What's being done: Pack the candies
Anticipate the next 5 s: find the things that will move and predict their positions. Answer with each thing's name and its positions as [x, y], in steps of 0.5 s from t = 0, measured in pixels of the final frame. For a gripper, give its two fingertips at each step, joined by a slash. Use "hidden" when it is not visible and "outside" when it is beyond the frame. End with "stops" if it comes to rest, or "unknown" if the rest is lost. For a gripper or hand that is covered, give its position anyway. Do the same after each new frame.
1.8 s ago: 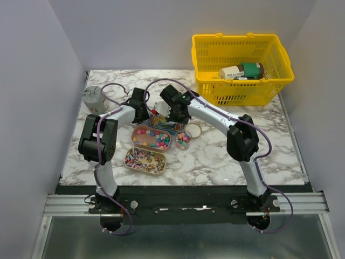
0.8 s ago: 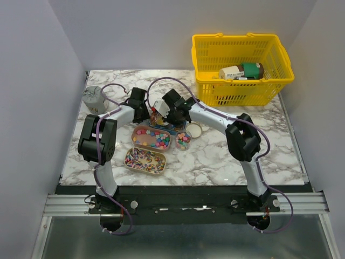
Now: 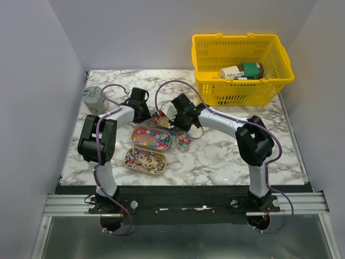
metal scoop: [167, 122] [171, 120] [175, 121] [184, 130] [194, 138] [199, 140] [199, 141] [200, 142] [194, 133] [187, 121] [183, 122]
robot's right gripper: [181, 129]/[181, 128] [181, 126]/[182, 125] [185, 127]/[186, 126] [193, 130]/[194, 129] [205, 144]/[206, 143] [212, 146]/[213, 145] [214, 147]/[214, 145] [215, 148]/[216, 147] [215, 138]/[216, 136] [201, 125]/[202, 124] [194, 126]/[194, 125]

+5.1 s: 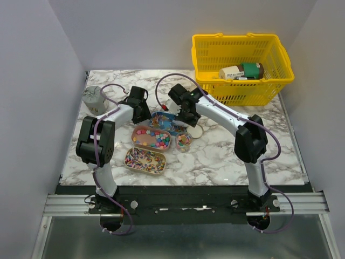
metal scoop: [182, 123] [171, 125] [167, 125] [166, 124] [166, 123] [167, 123] [170, 123] [175, 124] [182, 127] [189, 132] [194, 136]
robot's right gripper: [193, 126]/[194, 125] [188, 127]/[188, 126] [181, 126]/[182, 125] [178, 129]/[178, 128] [178, 131]/[179, 130] [180, 131]/[180, 130] [184, 131]/[184, 130] [189, 133]/[189, 131] [193, 132]/[193, 131] [201, 137]/[201, 136] [212, 148]/[212, 147]

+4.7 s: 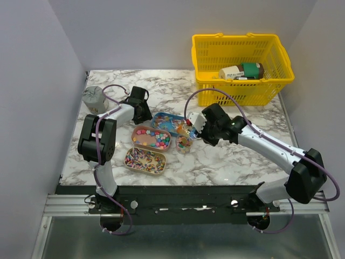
metal scoop: [192, 133] [196, 137] [199, 141] [200, 143] [202, 139] [214, 128] [227, 126] [231, 135] [235, 144] stops
robot's left gripper: [142, 122]/[150, 119] [142, 122]/[150, 119] [142, 122]/[150, 119] [142, 122]/[150, 119] [141, 121]/[149, 117] [137, 120]/[146, 117] [132, 119]/[145, 114] [131, 118]/[146, 112] stops
robot's right gripper: [205, 141]/[206, 140] [213, 147]/[214, 145] [216, 150]/[217, 149] [218, 151]/[218, 149] [221, 146]/[221, 144] [230, 137]/[231, 135] [236, 137]/[237, 137] [236, 149]/[237, 150] [231, 150]/[238, 151] [225, 134]/[231, 135] [207, 130]/[212, 130]

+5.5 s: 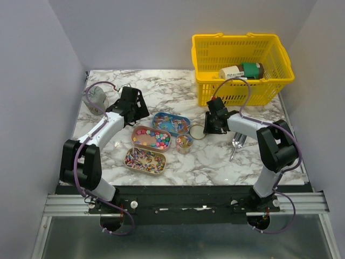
round gold jar lid: [198, 132] [204, 127] [204, 122] [193, 138] [191, 143] [190, 139] [189, 132] [184, 124] hidden hidden hidden
robot's left gripper: [129, 119]/[144, 114] [125, 120]/[141, 114] [143, 113]/[157, 110] [173, 115]/[181, 120] [186, 129]/[191, 133] [188, 136]/[189, 136] [187, 128]/[187, 128] [181, 121]/[181, 121] [179, 124]/[179, 124] [179, 126]/[180, 125] [175, 127]/[183, 121]
robot's right gripper: [204, 132]/[208, 132] [213, 126]/[213, 126] [213, 118]/[213, 118] [199, 134]/[199, 134] [198, 135]/[198, 135] [199, 134]/[199, 134] [213, 115]/[221, 114] [186, 129]/[202, 119] [178, 134]/[192, 124] [181, 133]/[189, 128] [191, 134]/[194, 133]

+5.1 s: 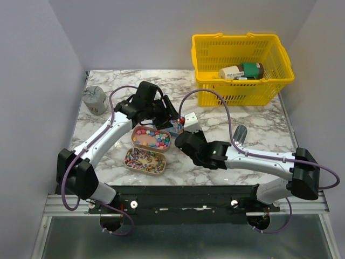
robot's left gripper: [172, 125]/[182, 119] [161, 129]/[170, 123] [165, 135]/[174, 133] [171, 139]/[179, 138] [171, 140]/[180, 138] stops
robot's right gripper: [194, 135]/[196, 134] [202, 134]/[205, 134] [188, 138]/[190, 138] [187, 140]/[190, 141] [187, 141]/[193, 143] [185, 142]/[191, 144] [187, 149]/[193, 151] [189, 143]/[198, 145] [188, 133]/[197, 134] [189, 135]/[197, 135] [187, 138]/[195, 139]

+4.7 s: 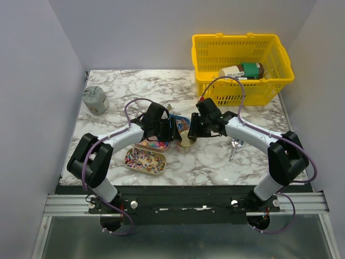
round gold jar lid: [187, 139] [186, 141] [185, 141] [185, 141] [187, 143] [188, 144] [188, 144] [188, 144] [188, 144] [189, 148] [200, 154]
clear candy jar: [185, 144] [185, 144] [185, 144] [185, 144] [187, 146] [187, 146] [187, 146] [187, 146] [187, 146] [189, 150] [199, 156]
robot's left gripper: [173, 140]/[181, 139] [174, 141]/[182, 140] [176, 141]/[180, 141] [175, 142]/[180, 141] [176, 144]/[183, 143] [177, 144]/[185, 144] [176, 142]/[181, 142] [177, 139]/[181, 139] [180, 140]/[184, 141] [180, 145]/[185, 145] [191, 152]/[199, 154]
robot's right gripper: [188, 136]/[196, 136] [186, 139]/[194, 140] [186, 139]/[193, 140] [189, 140]/[194, 141] [193, 143]/[201, 144] [193, 147]/[199, 147] [194, 146]/[197, 146] [194, 144]/[197, 145] [194, 145]/[196, 145] [196, 147]/[199, 147] [204, 151]/[212, 151]

